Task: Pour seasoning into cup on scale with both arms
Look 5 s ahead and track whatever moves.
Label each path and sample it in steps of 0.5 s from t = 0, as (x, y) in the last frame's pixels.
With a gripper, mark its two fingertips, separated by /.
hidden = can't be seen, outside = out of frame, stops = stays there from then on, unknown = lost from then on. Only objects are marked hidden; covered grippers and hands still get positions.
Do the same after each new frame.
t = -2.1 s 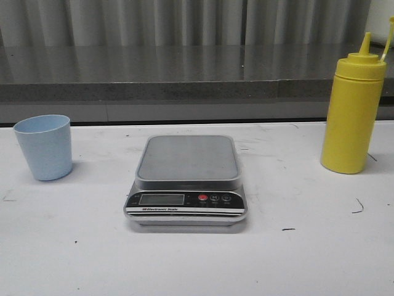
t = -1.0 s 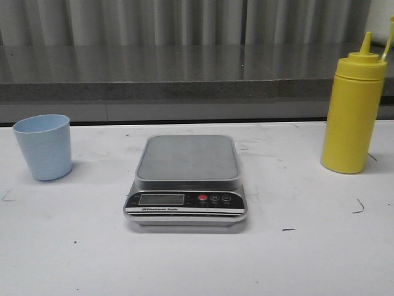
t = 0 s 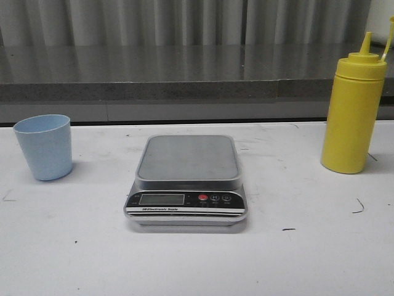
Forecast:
light blue plastic cup: (44, 147) (44, 147) (44, 147) (44, 147) (45, 147) (59, 136) (124, 99) (187, 108) (188, 121) (185, 125) (184, 126)
robot's left gripper: outside outside outside outside/(13, 100) (13, 135)/(40, 136) (27, 133)/(29, 133) (110, 85)/(112, 85) (172, 95)/(173, 95) (170, 108)/(172, 108) (161, 107)/(188, 110) outside

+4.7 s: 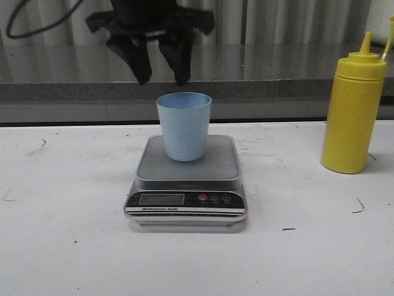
yellow squeeze bottle: (353, 112) (353, 112) (353, 112) (353, 112) (353, 112) (353, 112) (353, 112) (353, 111) (352, 110) (338, 99) (301, 72)
robot's left gripper: (151, 70)/(181, 73) outside outside outside stops
robot's right gripper: outside outside outside outside outside outside (358, 139)/outside (334, 131)/(378, 130) (319, 123)/(356, 123) (326, 108)/(359, 100) (292, 79)/(307, 49)

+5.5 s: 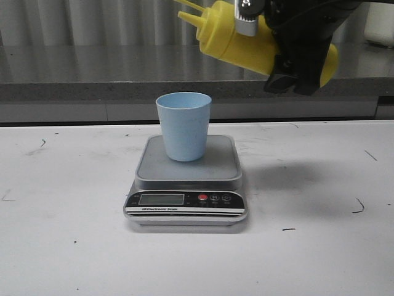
yellow squeeze bottle: (264, 44) (293, 24) (275, 39) (279, 30) (288, 29) (322, 57) (357, 85) (364, 99) (363, 109) stops
robot's right gripper: (272, 79)/(272, 47) (303, 45)/(292, 12) (289, 55)/(272, 24) (287, 55)/(275, 23) (284, 45)/(305, 16) (358, 79)/(390, 67) (338, 116)/(366, 110) (331, 127)/(359, 122) (329, 126)/(360, 122) (339, 118)/(377, 114) outside

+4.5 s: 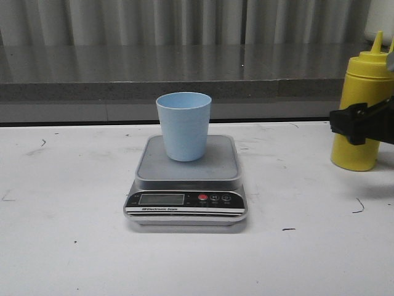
robot's right gripper: (340, 118)/(379, 113) outside outside outside stops

